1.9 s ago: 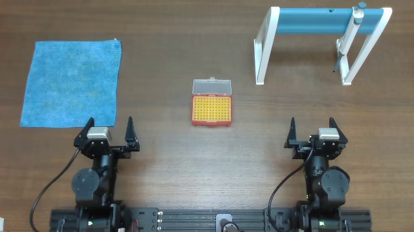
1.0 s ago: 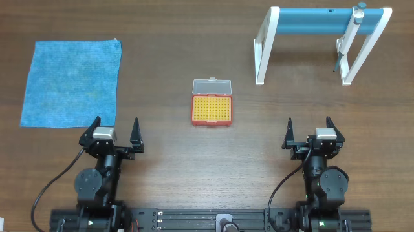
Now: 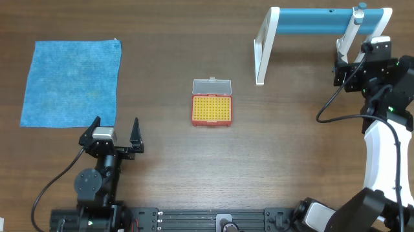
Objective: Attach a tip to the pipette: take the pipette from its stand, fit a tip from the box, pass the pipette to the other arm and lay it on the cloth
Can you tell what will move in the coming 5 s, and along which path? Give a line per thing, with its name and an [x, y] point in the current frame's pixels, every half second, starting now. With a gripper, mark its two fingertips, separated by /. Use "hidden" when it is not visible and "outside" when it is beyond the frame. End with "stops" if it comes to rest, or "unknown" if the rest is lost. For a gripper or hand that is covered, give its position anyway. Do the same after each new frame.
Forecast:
white and blue pipette: [349, 35] [349, 35] [349, 35] [349, 35] [350, 35] [352, 35] [356, 30] [294, 23] [219, 74] [213, 83] [209, 92]
robot's right gripper: [338, 58]/[372, 55] [332, 44]/[365, 41] [334, 39]/[365, 39] [336, 38]/[358, 38] [340, 39]/[352, 40] [344, 39]/[348, 39] [350, 33]/[354, 33] [281, 18]/[285, 16] [212, 76]/[214, 73] [207, 86]/[209, 83] [205, 96]/[207, 93]

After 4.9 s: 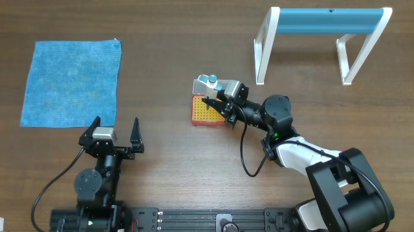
white and blue pipette: [210, 92] [209, 90] [209, 88] [208, 89] [208, 89] [207, 89] [206, 89] [208, 86] [204, 59] [200, 66] [196, 72]
robot's left gripper: [100, 114]/[135, 116] [100, 114]/[135, 116] [100, 114]/[135, 116] [100, 114]/[135, 116] [100, 114]/[135, 116] [100, 114]/[135, 116] [100, 114]/[135, 116] [100, 114]/[135, 116] [100, 114]/[135, 116] [100, 114]/[135, 116] [139, 118]/[163, 132]
robot's right gripper: [205, 95]/[207, 92] [205, 95]/[207, 92] [204, 91]/[206, 88] [204, 92]/[206, 89] [204, 93]/[205, 90] [202, 92]/[204, 89] [202, 92]/[203, 89] [204, 91]/[206, 88] [199, 65]/[200, 62] [195, 67]/[197, 64] [189, 85]/[190, 82]

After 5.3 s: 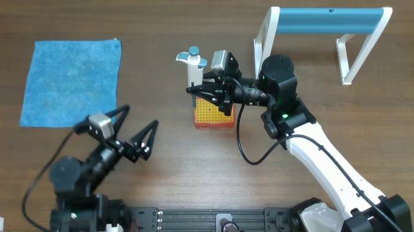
white and blue pipette: [194, 76] [193, 82] [189, 88] [178, 92] [160, 92] [143, 91] [114, 84] [78, 73] [83, 77] [91, 76] [99, 75]
robot's left gripper: [129, 102]/[155, 118] [163, 62]/[163, 83] [193, 69]/[189, 101] [195, 78]/[194, 85] [188, 68]/[188, 73] [159, 71]/[162, 69] [95, 62]/[101, 60] [75, 54]/[81, 53] [82, 59]/[88, 58] [90, 57]/[96, 57] [26, 16]/[67, 14]
robot's right gripper: [189, 86]/[190, 82] [187, 95]/[188, 92] [179, 109]/[179, 105] [179, 107]/[179, 103] [196, 100]/[201, 80] [254, 63]/[282, 51] [321, 133]/[365, 130] [295, 118]/[331, 116] [281, 121]/[314, 118] stops

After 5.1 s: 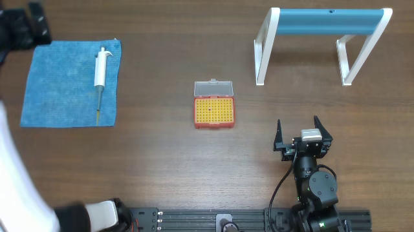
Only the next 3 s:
robot's left gripper: outside/[34, 3] outside/[17, 123] [76, 106]/[118, 110] [105, 112]/[139, 115] stops
robot's right gripper: [281, 121]/[314, 118] [281, 121]/[314, 118] [281, 121]/[314, 118] [281, 121]/[314, 118] [281, 121]/[314, 118] [296, 118]/[328, 120] [296, 118]/[328, 120]

